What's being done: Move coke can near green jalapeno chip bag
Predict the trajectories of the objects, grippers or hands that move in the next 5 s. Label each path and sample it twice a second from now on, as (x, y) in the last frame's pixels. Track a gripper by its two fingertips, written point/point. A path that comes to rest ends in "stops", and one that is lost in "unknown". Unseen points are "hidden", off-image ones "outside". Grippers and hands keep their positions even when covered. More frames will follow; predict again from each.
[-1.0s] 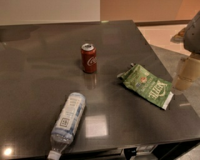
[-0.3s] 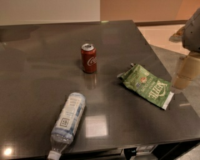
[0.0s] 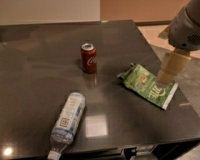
red coke can: (89, 58) (89, 58) (89, 58) (89, 58) (89, 58) (89, 58) (89, 58) (91, 56) (99, 53) (110, 55) (117, 57)
robot gripper: (161, 85)/(160, 36) (139, 79)/(142, 34) (121, 74)/(126, 33) (106, 70)/(113, 34) (93, 69)/(102, 35) (90, 66)/(97, 40) (88, 61)/(92, 50) (91, 58)/(94, 47) (99, 55)/(102, 45) (110, 56)/(113, 46) (117, 59)/(120, 48)

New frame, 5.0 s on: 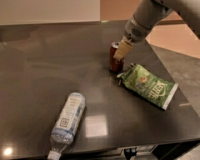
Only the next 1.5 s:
robot gripper: (117, 59)/(120, 48) (120, 60)/(123, 50) (119, 62)/(124, 47) (117, 64)/(124, 44)

